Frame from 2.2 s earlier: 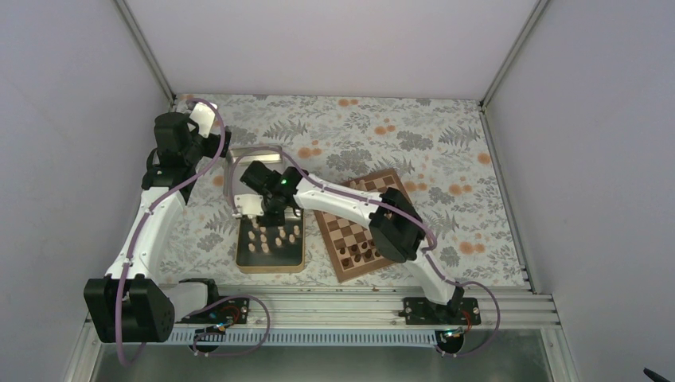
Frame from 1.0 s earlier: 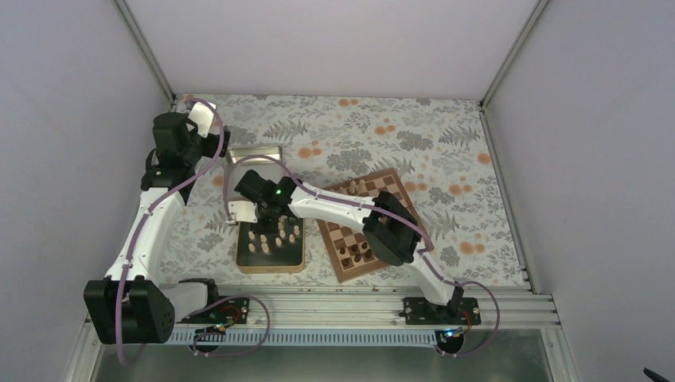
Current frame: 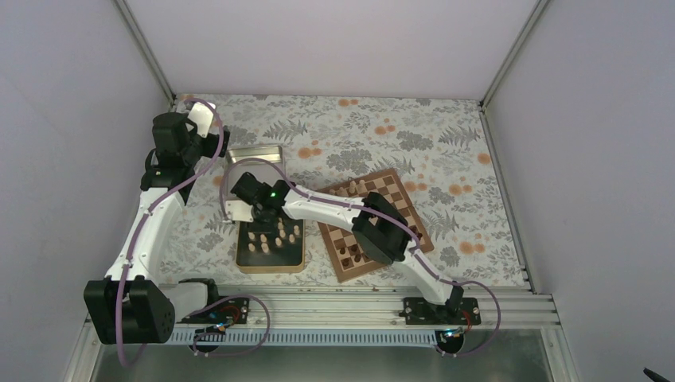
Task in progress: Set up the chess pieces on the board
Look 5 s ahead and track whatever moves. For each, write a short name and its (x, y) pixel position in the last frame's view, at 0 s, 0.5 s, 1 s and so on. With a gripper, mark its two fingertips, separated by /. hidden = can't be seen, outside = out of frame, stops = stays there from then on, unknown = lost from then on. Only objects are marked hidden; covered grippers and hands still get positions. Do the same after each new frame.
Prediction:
robot's right gripper: (252, 225)/(252, 216) (252, 225)/(252, 218) (253, 224)/(253, 220) (259, 192)/(260, 188) (318, 187)/(319, 183) (319, 196)/(319, 193) (318, 198)/(319, 194) (319, 198)/(320, 194) (320, 199)/(322, 192) (301, 183)/(303, 174) (278, 217)/(277, 208)

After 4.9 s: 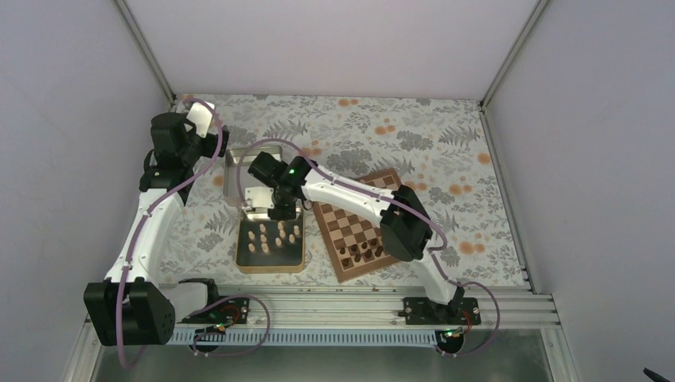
light wooden chess piece: (265, 247) (265, 247) (265, 247) hidden hidden hidden hidden hidden hidden hidden (379, 181)
robot's right gripper: (276, 215)/(276, 205) (285, 231)/(285, 222) (278, 232)/(277, 223) (266, 251)/(265, 241) (264, 251)/(263, 241) (266, 251)/(265, 245) (267, 244)/(267, 240) (311, 161)/(312, 158) (375, 163)/(377, 160) (378, 173)/(381, 170) (379, 176)/(381, 173)

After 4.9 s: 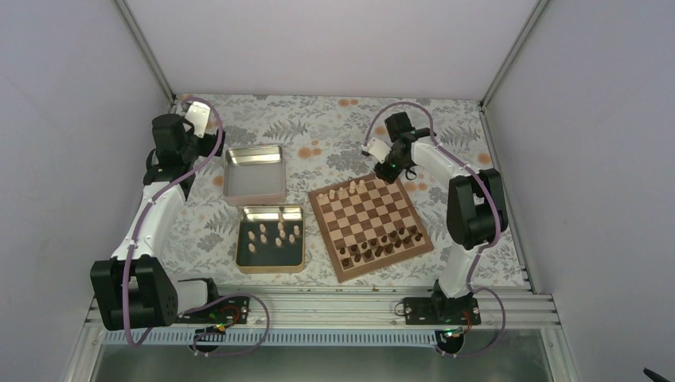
robot's right gripper: (379, 176)/(381, 173) (380, 180)/(382, 177) (380, 183)/(382, 180) (379, 183)/(385, 176) (315, 172)/(318, 161) (287, 224)/(286, 215) (292, 225)/(287, 214) (288, 229)/(279, 221) (280, 223)/(270, 218) (283, 217)/(274, 213) (283, 215)/(274, 210)

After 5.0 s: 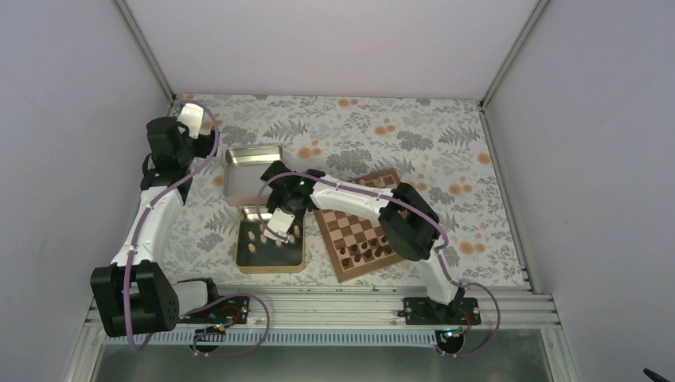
robot's right gripper: (283, 214)/(274, 210) (284, 216)/(275, 212) (281, 213)/(278, 211) (281, 211)/(278, 210) (296, 172)/(294, 170) (368, 149)/(367, 146) (399, 166)/(399, 164) (392, 170)/(391, 168) (373, 167)/(372, 165) (374, 174)/(374, 172) (372, 178)/(371, 176)

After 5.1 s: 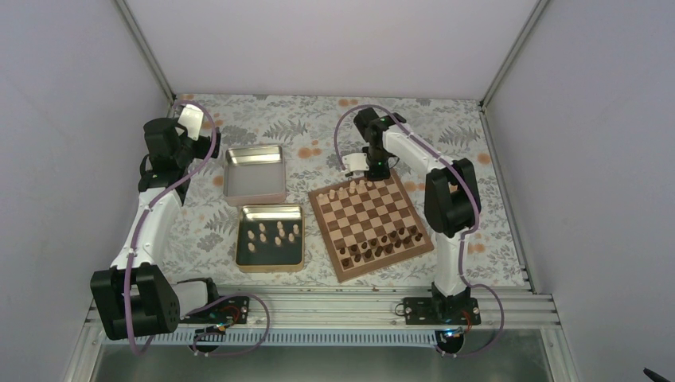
robot's right gripper: (372, 179)/(372, 177) (372, 181)/(372, 179) (372, 181)/(372, 178) (372, 180)/(372, 175) (375, 183)/(374, 177) (343, 171)/(340, 161) (291, 217)/(288, 208) (295, 229)/(292, 220) (296, 228)/(293, 219) (299, 230)/(296, 221) (296, 225)/(295, 222)

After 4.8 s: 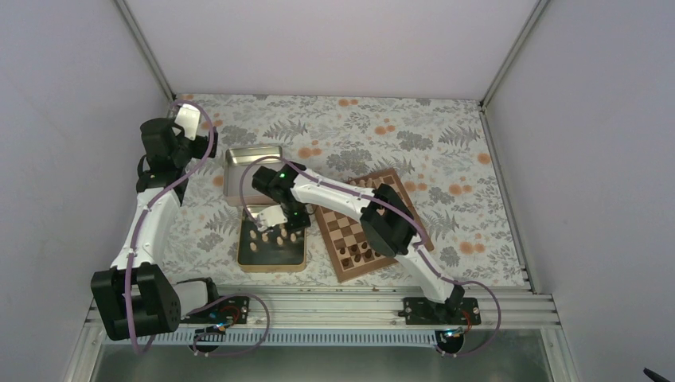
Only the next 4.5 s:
light wooden chess piece: (298, 230) hidden hidden hidden hidden (390, 177) stops
robot's right gripper: (298, 229)/(297, 224) (292, 220)/(292, 218) (347, 152)/(348, 149) (405, 162)/(406, 159) (394, 171)/(395, 169) (390, 175)/(391, 173) (390, 177)/(390, 175) (389, 178)/(391, 172) (355, 163)/(356, 155) (291, 223)/(289, 216)

